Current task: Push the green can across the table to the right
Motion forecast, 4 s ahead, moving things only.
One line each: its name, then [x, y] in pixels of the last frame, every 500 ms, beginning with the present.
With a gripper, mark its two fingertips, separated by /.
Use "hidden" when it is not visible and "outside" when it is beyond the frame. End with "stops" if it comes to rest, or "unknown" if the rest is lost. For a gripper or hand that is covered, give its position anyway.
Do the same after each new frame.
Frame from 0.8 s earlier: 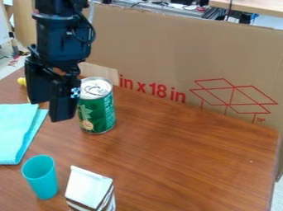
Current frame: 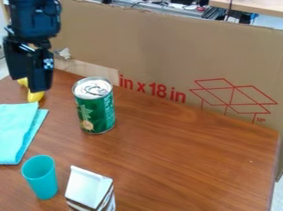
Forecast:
green can: [95, 105] [95, 105] [95, 105] [97, 106] [109, 111] [121, 115] [147, 126] [176, 138] [194, 145]
black robot gripper: [19, 78]/[40, 90] [4, 61]/[26, 74] [13, 65]/[35, 76] [30, 70]/[51, 81] [54, 81]/[76, 91] [79, 92]/[100, 102] [102, 97]/[125, 105] [124, 101]/[150, 107] [138, 103]/[165, 108]

